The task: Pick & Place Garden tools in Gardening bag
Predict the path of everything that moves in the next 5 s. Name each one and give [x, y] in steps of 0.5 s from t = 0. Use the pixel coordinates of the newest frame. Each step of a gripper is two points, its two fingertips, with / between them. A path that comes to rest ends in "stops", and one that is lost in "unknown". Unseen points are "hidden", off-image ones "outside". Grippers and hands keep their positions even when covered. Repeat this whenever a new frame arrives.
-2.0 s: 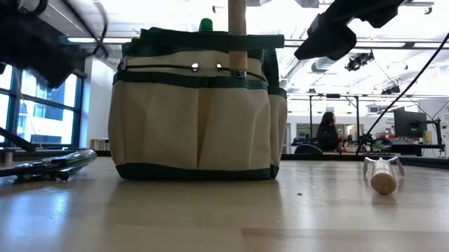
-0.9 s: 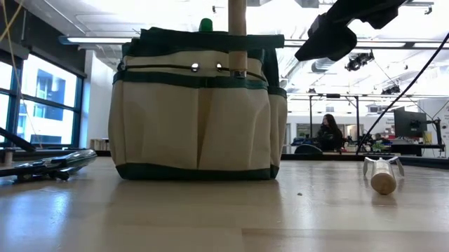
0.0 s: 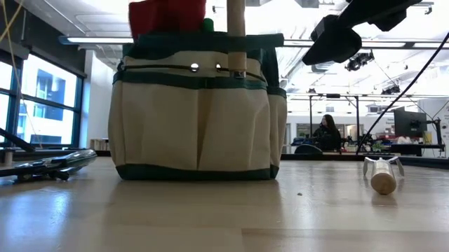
red gardening gloves: [169, 29] [180, 41] [180, 44] [181, 48] stops
robot's left gripper: outside [175, 4]/[175, 4] [167, 25]/[167, 25] [169, 26]/[170, 18] [160, 24]/[161, 16] outside [104, 11]/[102, 6] [88, 4]/outside [119, 22]/[116, 19] [132, 53]/[129, 50] [146, 91]/[144, 89]
robot's right gripper: [338, 24]/[305, 60] [339, 25]/[306, 61] [340, 28]/[307, 63] [335, 29]/[305, 63] [325, 36]/[300, 63] [323, 48]/[303, 66] [354, 26]/[321, 66] outside/[319, 35] outside outside outside/[276, 9]

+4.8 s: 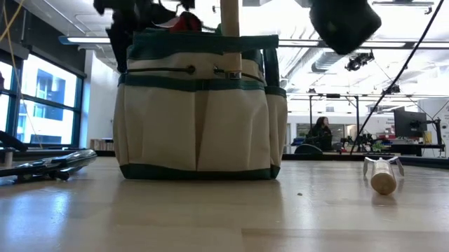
red gardening gloves: [182, 50] [182, 50] [182, 50] [199, 52] [217, 54] [233, 56] hidden hidden hidden hidden hidden
beige and green gardening bag: [200, 107] [200, 107] [200, 107] [197, 105] [194, 104] [192, 102] [205, 96] [210, 101] stops
robot's left gripper: [133, 74]/[130, 72] [160, 102]/[158, 99] [167, 127]/[166, 124] [179, 115]/[177, 110] [171, 106]/[168, 99] [173, 94]/[169, 86] [172, 92]/[169, 83] [171, 94]/[168, 85] [152, 101]/[150, 92] [126, 81]/[124, 73] [104, 64]/[100, 57]
robot's right gripper: outside outside/[262, 28] [259, 36]/[250, 90] [227, 89]/[235, 116] [230, 103]/[238, 124] [239, 99]/[251, 114] [249, 95]/[260, 105] [270, 104]/[276, 117] [284, 112]/[289, 124] [304, 115]/[305, 133] [432, 58]/[366, 106]

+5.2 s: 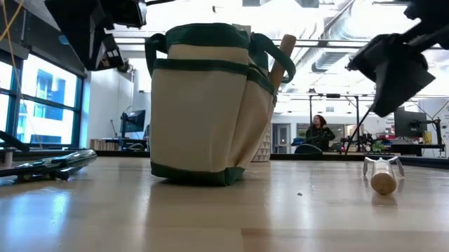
hand rake with wooden handle: [383, 175] [383, 175] [385, 175] [392, 176] [404, 175] [410, 169] [418, 123] hidden hidden hidden hidden
robot's left gripper: [96, 60]/[91, 52] [82, 49]/[76, 39] [94, 56]/[88, 48] [109, 58]/[104, 51] [111, 59]/[106, 52] [108, 60]/[103, 53] [104, 28]/[96, 17] outside outside outside outside
robot's right gripper: outside/[375, 113] outside/[393, 132] [427, 184]/[366, 162] [429, 189]/[367, 168] [417, 202]/[373, 189] [390, 202]/[384, 199] [400, 107]/[392, 111] outside outside outside outside

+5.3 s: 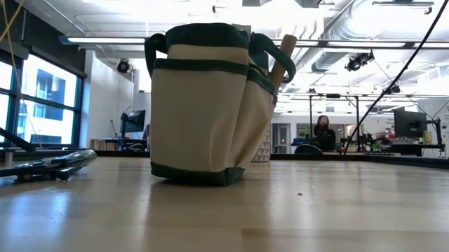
hand rake with wooden handle: hidden hidden [309, 2] [307, 2] [310, 3] [311, 3] [310, 5] [309, 8] [284, 12] hidden [161, 12]

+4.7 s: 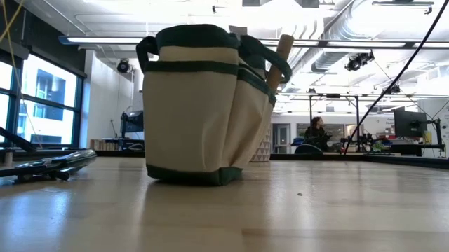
hand rake with wooden handle: hidden [161, 12] [158, 14] [149, 19] [148, 19] [149, 15] [154, 10] [161, 9] stops
robot's right gripper: outside outside outside outside outside outside outside/[245, 3] outside/[235, 20] outside [208, 0]/[202, 14] [216, 13]/[208, 22]

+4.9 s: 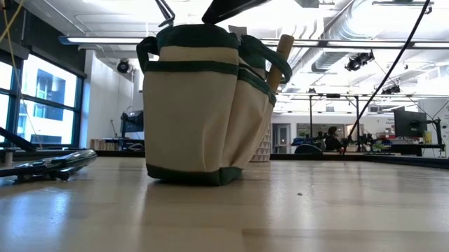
beige and green gardening bag: [205, 103] [205, 103] [213, 103] [229, 102] [236, 101] stops
hand rake with wooden handle: [163, 8] [163, 8] [163, 9] [161, 13] [175, 13] [172, 13] [179, 10] [174, 9] [160, 11] [161, 18] [154, 29]
robot's right gripper: [215, 12]/[207, 21] [221, 11]/[210, 25] [218, 47]/[209, 59] [236, 69]/[230, 74] [246, 77]/[246, 77] [246, 76]/[246, 77] [249, 77]/[249, 77] [251, 78]/[251, 78] stops

